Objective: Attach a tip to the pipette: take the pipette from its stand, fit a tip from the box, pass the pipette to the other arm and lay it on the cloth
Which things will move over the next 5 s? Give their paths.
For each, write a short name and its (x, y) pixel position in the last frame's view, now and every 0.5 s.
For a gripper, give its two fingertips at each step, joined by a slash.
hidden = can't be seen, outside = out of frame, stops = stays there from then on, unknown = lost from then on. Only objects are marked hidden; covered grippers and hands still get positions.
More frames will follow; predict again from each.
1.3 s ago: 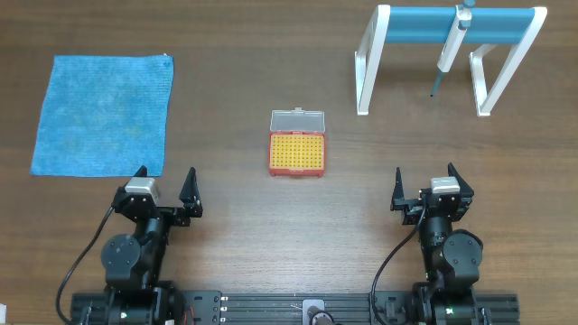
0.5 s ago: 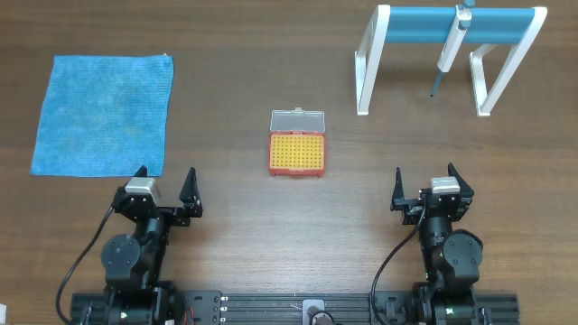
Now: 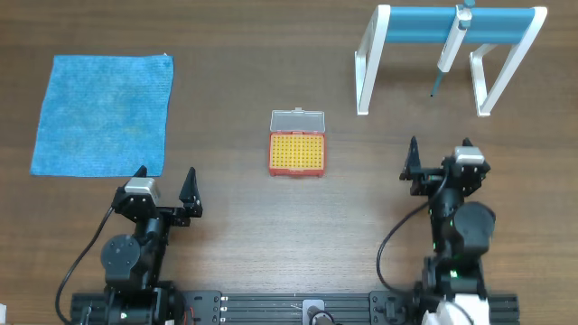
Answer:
white and blue pipette: (453, 43) (455, 44) (456, 44) (457, 44) (377, 82) (311, 112) (296, 113) (290, 117) (288, 121) (287, 126) (288, 130)
yellow pipette tip: (294, 151) (294, 151) (294, 151) (294, 151) (294, 151) (294, 151) (294, 151) hidden hidden hidden (297, 198)
robot's right gripper: (415, 137)/(462, 138) (428, 57)/(473, 60) (430, 49)/(475, 51) (450, 49)/(455, 49) (440, 47)/(446, 47) (286, 117)/(290, 113) (282, 118)/(286, 114) (283, 122)/(286, 118) (284, 127)/(288, 123) (282, 113)/(285, 109) (277, 148)/(280, 144)

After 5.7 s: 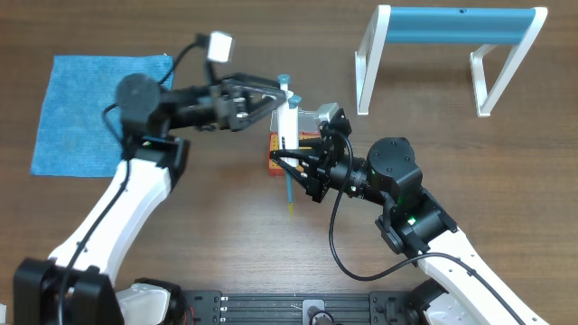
white and blue pipette: (287, 134) (290, 129) (270, 128) (210, 122) (133, 110) (107, 108) (102, 108) stops
yellow pipette tip: (291, 209) (291, 209) (281, 207) hidden hidden hidden hidden hidden hidden (86, 169) (86, 169)
robot's left gripper: (284, 81)/(283, 91) (303, 108)/(297, 124) (301, 114)/(301, 115) (91, 88)/(99, 85) (91, 81)/(97, 82) (98, 89)/(121, 90) outside/(70, 87) (163, 156)/(195, 158) (184, 151)/(207, 155) (199, 179)/(215, 186) (189, 168)/(227, 187)
robot's right gripper: (274, 152)/(277, 149) (276, 148)/(278, 145) (273, 166)/(287, 146) (363, 147)/(391, 155) (353, 160)/(382, 174) (352, 153)/(380, 167) (417, 128)/(465, 128) (408, 162)/(453, 159) (367, 181)/(403, 169) stops

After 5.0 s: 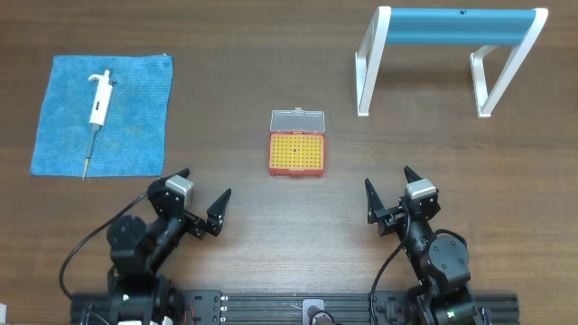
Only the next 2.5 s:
robot's left gripper: (189, 168)/(227, 187) (149, 156)/(199, 168) (148, 157)/(198, 168) (148, 157)/(198, 168) (143, 158)/(193, 165) (142, 160)/(190, 163)
robot's right gripper: (368, 181)/(403, 169) (368, 181)/(403, 169) (420, 167)/(453, 168) (410, 167)/(460, 167) stops

